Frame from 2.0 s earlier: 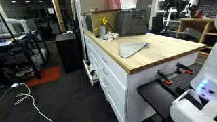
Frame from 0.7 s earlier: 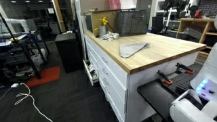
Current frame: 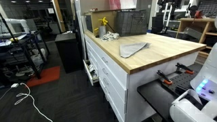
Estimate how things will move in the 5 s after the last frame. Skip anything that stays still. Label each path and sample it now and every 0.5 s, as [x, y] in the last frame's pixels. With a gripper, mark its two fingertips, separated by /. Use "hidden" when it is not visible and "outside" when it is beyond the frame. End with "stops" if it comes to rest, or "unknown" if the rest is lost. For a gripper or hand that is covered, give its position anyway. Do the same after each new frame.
gripper: [171, 14]/[160, 13] [163, 8]/[151, 6] [157, 5]/[145, 2] [156, 6]/[143, 4] [141, 13]/[129, 13] [133, 24]/[122, 26] [128, 36]/[117, 38] [126, 41]/[116, 44] [127, 48]/[117, 52] [127, 52]/[122, 54] [127, 50]/[126, 50]

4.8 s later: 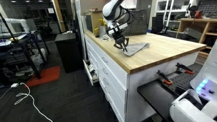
grey cloth: [133, 48] [132, 45] [130, 44] [129, 46] [130, 50] stops
gripper: [127, 52]/[125, 53] [127, 43]/[126, 43] [126, 35]/[125, 36] [126, 33]/[122, 35] [127, 30]/[117, 32] [127, 35]/[117, 37] [134, 43]/[125, 44] [137, 42]/[127, 44] [136, 43]/[126, 45] [139, 47]/[130, 48] [141, 49]/[134, 48]

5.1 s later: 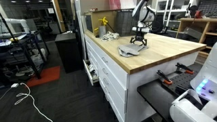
grey cloth: [131, 49] [131, 48] [131, 46] [132, 45] [135, 45] stops
gripper: [140, 49]/[135, 48] [135, 45]/[135, 45] [136, 43]/[136, 43] [138, 45]/[135, 44] [153, 41]/[145, 40] [167, 34]/[156, 34] [170, 28]/[159, 29] [167, 27]/[155, 28] [165, 24]/[154, 25] [157, 13]/[147, 13] [154, 9]/[144, 9]

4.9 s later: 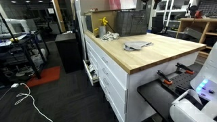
gripper: [154, 9]/[144, 9] [152, 8]/[142, 8] [141, 11]/[132, 12] [136, 20]/[128, 22] [135, 24]/[127, 26] [134, 24]/[126, 27] [132, 31]/[124, 34] [133, 37]/[125, 40] [133, 39]/[125, 42] [132, 41]/[125, 45] [131, 44]/[126, 46]

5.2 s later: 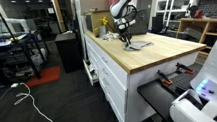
gripper: [130, 44]/[128, 46] [129, 43]/[129, 43] [133, 40]/[133, 40] [133, 40]/[133, 40] [135, 40]/[134, 40] [141, 39]/[141, 39] [142, 39]/[141, 39] [142, 37]/[142, 37] [141, 35]/[141, 35] stops

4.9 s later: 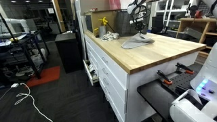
gripper: [142, 34]/[141, 34] [142, 34]/[141, 34] [143, 33]/[143, 33] [143, 33]/[143, 33] [143, 33]/[142, 34] [147, 30]/[141, 31] [149, 28]/[142, 29] [152, 30]/[144, 31] [148, 32]/[142, 33] [143, 34]/[143, 34] [144, 36]/[143, 36]

